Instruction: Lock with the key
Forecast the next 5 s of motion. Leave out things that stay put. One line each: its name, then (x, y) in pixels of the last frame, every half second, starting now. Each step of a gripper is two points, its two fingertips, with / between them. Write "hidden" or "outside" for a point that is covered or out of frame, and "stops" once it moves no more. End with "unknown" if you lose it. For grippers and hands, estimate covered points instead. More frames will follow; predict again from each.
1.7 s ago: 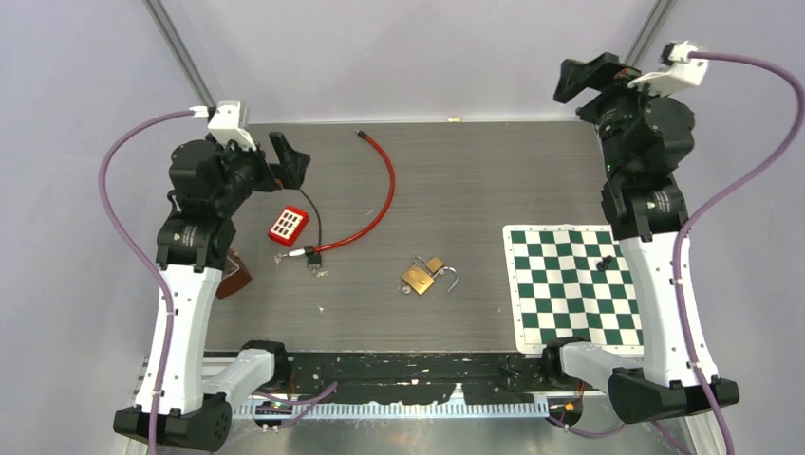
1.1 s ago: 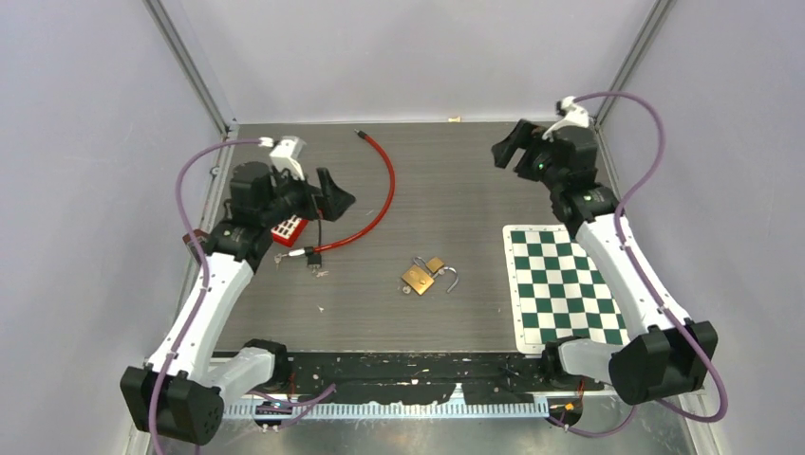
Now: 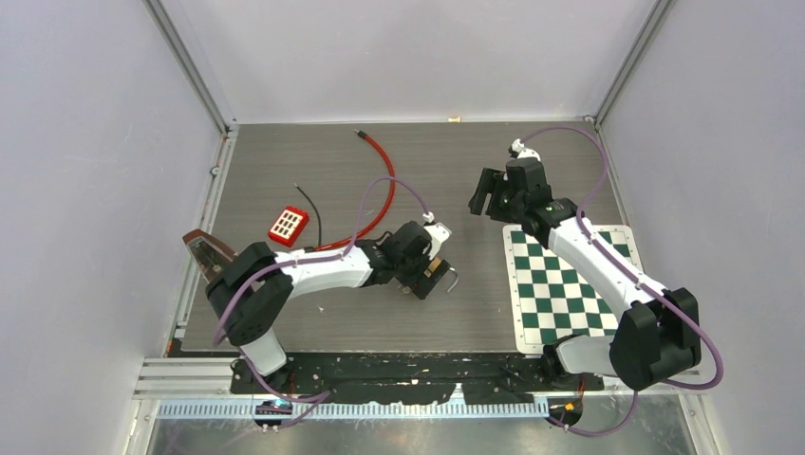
large brass padlock: (425, 279) (425, 279) (423, 276) (419, 270) (418, 256) (413, 244) (410, 238) (410, 236) (406, 229) (407, 199) (408, 172)
silver keys on ring: (406, 289) (406, 289) hidden hidden hidden hidden hidden hidden hidden (384, 186) (380, 173)
robot's left gripper: (405, 263)/(431, 287) (404, 266)/(428, 288) (411, 273)/(425, 286) (401, 266)/(417, 282) (401, 242)/(416, 261) (399, 221)/(410, 245) (396, 214)/(406, 239) (394, 215)/(403, 241) (388, 203)/(405, 239) (364, 155)/(397, 183) (359, 142)/(384, 163)
robot's right gripper: (471, 204)/(498, 210) (472, 206)/(498, 212) (473, 209)/(497, 216) (469, 210)/(495, 217) (448, 202)/(473, 207) (418, 210)/(436, 207) (405, 218)/(413, 214) (400, 219)/(402, 218) (397, 215)/(399, 214) (408, 190)/(411, 190) (408, 156)/(410, 156)

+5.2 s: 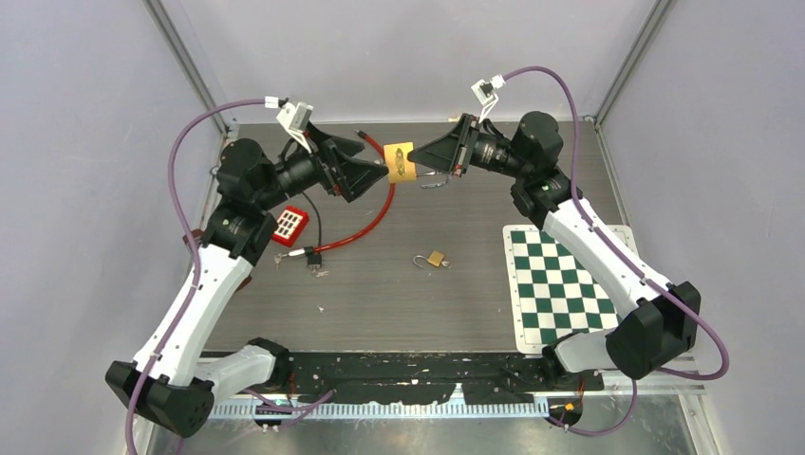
large brass padlock: (407, 165) (407, 163) (406, 162) (405, 167) (403, 172) (373, 156) (363, 155) (368, 155) (373, 155) (380, 154) (393, 150)
robot's left gripper: (365, 147)/(388, 166) (389, 157)/(400, 167) (398, 159)/(403, 162) (404, 164)/(405, 165) (403, 170)/(404, 171) (370, 155)/(373, 158) (364, 161)/(367, 167) (378, 167)/(380, 173) (377, 166)/(379, 172) (375, 151)/(378, 153) (391, 141)/(393, 142)
robot's right gripper: (409, 155)/(410, 154) (408, 151)/(409, 151) (408, 152)/(409, 151) (406, 157)/(406, 156) (404, 156)/(408, 153) (429, 138)/(440, 145) (428, 142)/(435, 160) (390, 156)/(392, 175) (385, 160)/(386, 162) (396, 138)/(396, 139) (415, 124)/(416, 124)

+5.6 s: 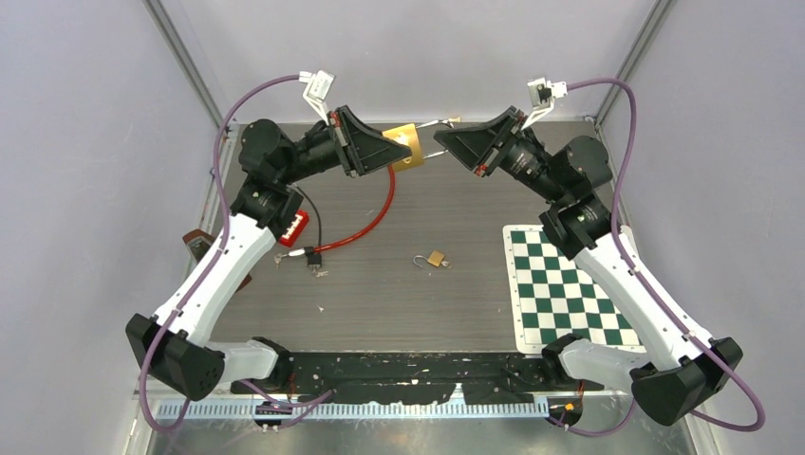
large brass padlock: (410, 145) (407, 153) (403, 162) (401, 167) (398, 169) (395, 171) (391, 173) (387, 172) (385, 169) (388, 163) (391, 159)
robot's left gripper: (409, 145)/(410, 147) (403, 147)/(404, 151) (402, 166)/(401, 172) (402, 169)/(401, 175) (396, 170)/(395, 176) (394, 173)/(393, 179) (392, 178)/(391, 184) (390, 176)/(389, 182) (389, 177)/(387, 183) (392, 170)/(391, 176) (396, 165)/(396, 171)
robot's right gripper: (435, 134)/(436, 133) (426, 139)/(427, 137) (424, 161)/(427, 155) (422, 177)/(427, 163) (419, 187)/(424, 165) (422, 182)/(425, 168) (419, 173)/(419, 170) (412, 173)/(413, 170) (404, 175)/(404, 172) (402, 166)/(403, 163) (404, 158)/(405, 155)

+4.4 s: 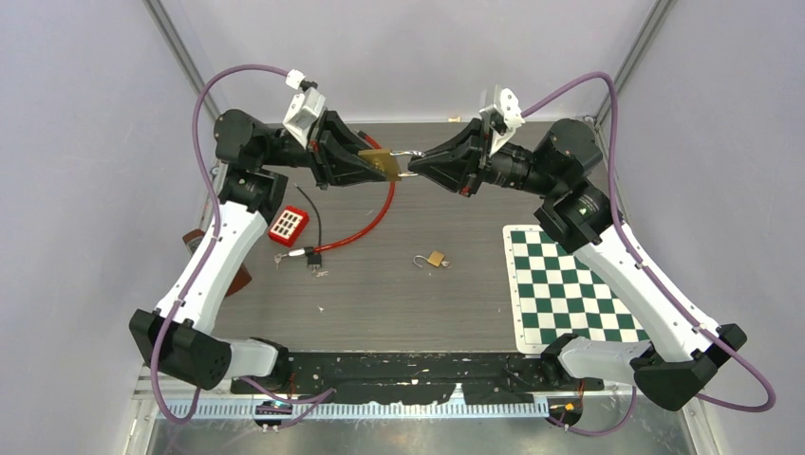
large brass padlock: (387, 163) (391, 160) (392, 149) (394, 144) (399, 149) (403, 151) (399, 135) (390, 125) (391, 126) (393, 130) (391, 133)
robot's left gripper: (392, 170)/(391, 176) (396, 166)/(396, 171) (398, 154)/(398, 159) (401, 154)/(400, 159) (400, 164)/(400, 169) (407, 158)/(407, 163) (403, 148)/(403, 152) (396, 135)/(396, 138) (397, 134)/(397, 136) (399, 142)/(400, 144) (392, 136)/(396, 149)
robot's right gripper: (402, 166)/(403, 163) (404, 159)/(405, 156) (403, 144)/(405, 141) (397, 135)/(400, 131) (402, 145)/(407, 140) (400, 186)/(417, 158) (408, 157)/(419, 135) (400, 119)/(406, 107) (394, 109)/(401, 103) (388, 106)/(392, 104) (386, 106)/(386, 105)

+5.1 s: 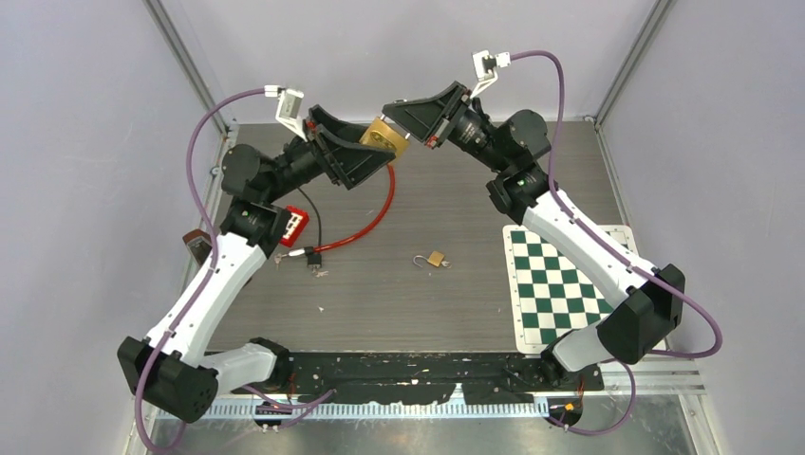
large brass padlock: (390, 133) (398, 133) (400, 137) (399, 140) (419, 131) (437, 123) (430, 132) (429, 135) (434, 134) (456, 119) (457, 143)
silver keys on ring: hidden (384, 161) (386, 163) (386, 166) (399, 153) (412, 142) (408, 154) (409, 160) (406, 169) (390, 200) (372, 233)
robot's left gripper: (385, 134)/(393, 150) (384, 150)/(391, 160) (391, 159)/(392, 161) (390, 166)/(390, 167) (386, 180)/(386, 180) (384, 150)/(387, 164) (413, 145)/(414, 155) (415, 151)/(415, 152) (412, 156)/(412, 157) (404, 174)/(404, 174) (400, 180)/(403, 182)
robot's right gripper: (386, 106)/(387, 106) (394, 108)/(394, 108) (395, 111)/(396, 111) (396, 113)/(397, 112) (435, 98)/(435, 98) (442, 96)/(442, 95) (433, 105)/(433, 104) (429, 109)/(429, 108) (432, 111)/(432, 110) (462, 87)/(462, 87) (461, 120)/(462, 120)

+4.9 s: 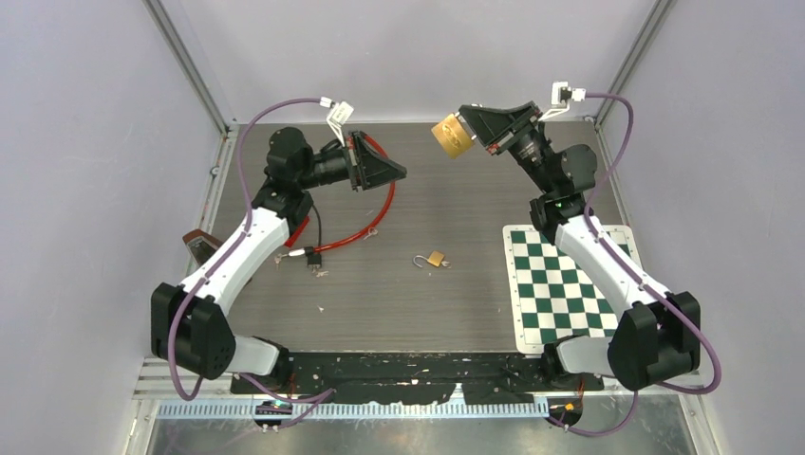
large brass padlock: (457, 132) (457, 182) (455, 188) (455, 191) (456, 193) (467, 194) (485, 194) (484, 195) (476, 194) stops
silver keys on ring: (372, 233) (372, 233) (372, 233) hidden (374, 231) hidden (460, 199) (476, 207) stops
robot's left gripper: (405, 172)/(406, 172) (361, 219)/(378, 217) (361, 244)/(374, 239) (364, 231)/(374, 227) (372, 227)/(373, 226) (415, 194)/(416, 194) (464, 189)/(465, 188) (442, 210)/(458, 204) (397, 194)/(413, 189) (349, 182)/(375, 183) (302, 170)/(339, 165)
robot's right gripper: (463, 107)/(464, 106) (456, 160)/(457, 160) (455, 167)/(456, 167) (454, 170)/(455, 171) (453, 171)/(454, 171) (467, 175)/(469, 175) (491, 177)/(492, 178) (492, 178)/(493, 179) (469, 183)/(470, 183) (466, 180)/(480, 188) (480, 174)/(501, 182)

